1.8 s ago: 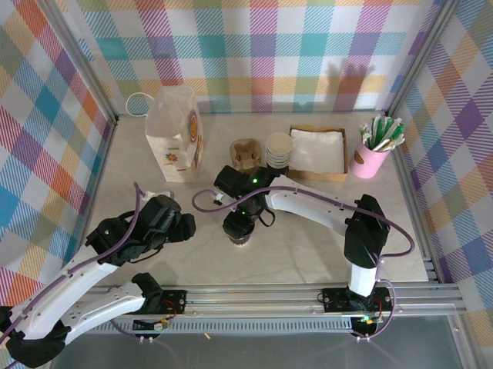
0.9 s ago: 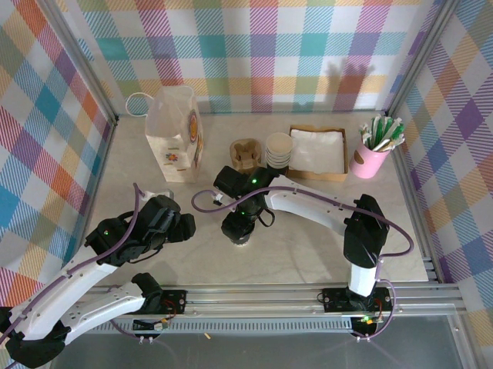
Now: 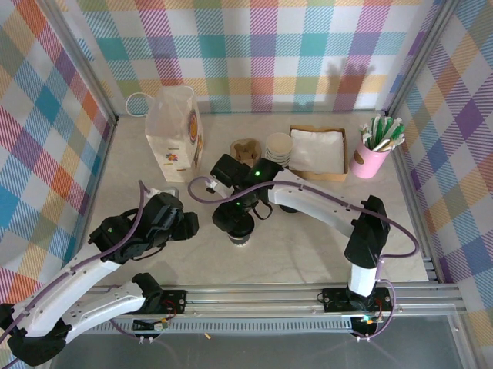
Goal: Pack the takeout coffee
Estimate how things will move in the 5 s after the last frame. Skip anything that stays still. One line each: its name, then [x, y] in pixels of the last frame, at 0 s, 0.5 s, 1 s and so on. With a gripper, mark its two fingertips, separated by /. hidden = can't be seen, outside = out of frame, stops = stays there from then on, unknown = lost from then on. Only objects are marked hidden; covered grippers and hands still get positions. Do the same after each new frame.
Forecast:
robot's left gripper: [172, 222]/[192, 220] [194, 219]/[209, 217] [202, 225]/[214, 221] [210, 228]/[218, 224] [209, 229]/[216, 226] [209, 230]/[216, 226] [209, 230]/[216, 227] [208, 232]/[216, 229] [209, 231]/[217, 227] [214, 230]/[222, 226] [215, 231]/[222, 227]
robot's right gripper: [223, 223]/[239, 204] [260, 206]/[269, 203] [261, 213]/[265, 213] [258, 219]/[261, 219] [257, 221]/[260, 221] [255, 222]/[258, 222] [255, 223]/[258, 223] [255, 223]/[258, 223] [256, 215]/[264, 215] [243, 210]/[252, 210] [237, 214]/[249, 214]

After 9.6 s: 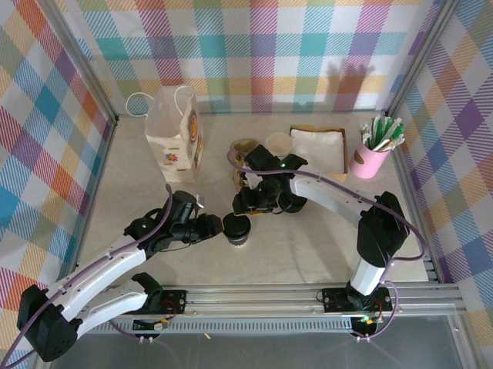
robot's left gripper: [215, 229]/[222, 226] [216, 212]/[225, 210] [223, 214]/[233, 213] [220, 219]/[229, 217] [215, 224]/[225, 221] [207, 223]/[216, 220] [210, 227]/[218, 224] [212, 229]/[220, 226] [212, 229]/[220, 226] [212, 229]/[220, 227] [207, 222]/[217, 219]
robot's right gripper: [237, 214]/[250, 213] [246, 216]/[257, 216] [247, 227]/[256, 227] [246, 224]/[254, 225] [242, 217]/[251, 218] [247, 218]/[256, 219] [247, 220]/[255, 221] [247, 222]/[255, 223] [247, 223]/[253, 224] [246, 223]/[253, 224] [245, 220]/[254, 220]

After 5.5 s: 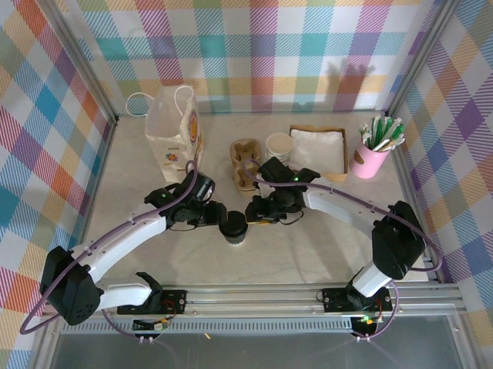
robot's left gripper: [212, 218]/[223, 216] [214, 220]/[224, 218] [212, 228]/[222, 225] [208, 229]/[219, 226] [197, 225]/[206, 221] [198, 229]/[206, 225] [201, 232]/[209, 227] stops
robot's right gripper: [248, 222]/[256, 222] [246, 224]/[254, 225] [243, 218]/[252, 219] [240, 212]/[249, 213] [241, 214]/[250, 214] [239, 216]/[247, 217] [239, 218]/[247, 219] [238, 219]/[247, 220] stops

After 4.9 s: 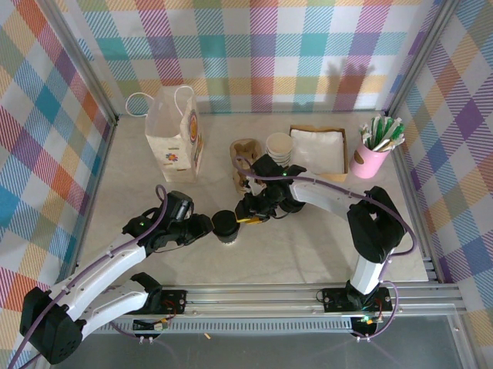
robot's left gripper: [202, 232]/[210, 227] [202, 232]/[210, 228] [200, 226]/[209, 222] [200, 223]/[209, 220] [199, 223]/[210, 220] [209, 227]/[219, 223] [209, 227]/[220, 223] [210, 227]/[220, 222] [208, 226]/[220, 221] [202, 216]/[218, 211] [200, 212]/[215, 208]
robot's right gripper: [237, 221]/[246, 223] [236, 222]/[243, 223] [237, 223]/[245, 224] [237, 220]/[246, 221] [238, 221]/[247, 222] [238, 221]/[248, 222] [239, 222]/[250, 223] [239, 221]/[251, 221] [238, 215]/[249, 214] [239, 213]/[250, 209] [242, 223]/[252, 221]

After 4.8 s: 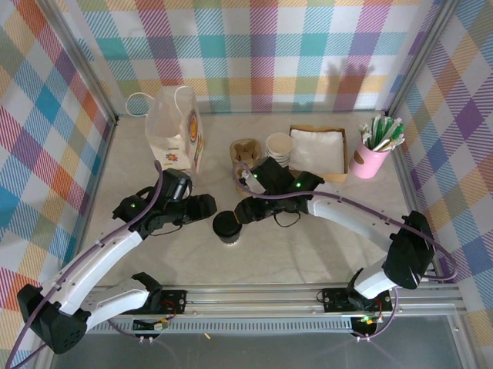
robot's left gripper: [197, 211]/[212, 206] [203, 214]/[218, 210] [200, 226]/[215, 222] [198, 231]/[213, 226] [198, 231]/[213, 226] [198, 232]/[212, 226] [198, 230]/[213, 225] [198, 230]/[213, 225] [197, 210]/[213, 206] [153, 213]/[178, 207] [140, 220]/[166, 213]
robot's right gripper: [238, 217]/[248, 213] [238, 223]/[248, 223] [237, 223]/[246, 224] [233, 217]/[242, 217] [233, 221]/[243, 221] [233, 222]/[242, 222] [235, 222]/[245, 221] [235, 219]/[246, 217] [231, 217]/[245, 208] [215, 229]/[229, 208] [218, 232]/[231, 210]

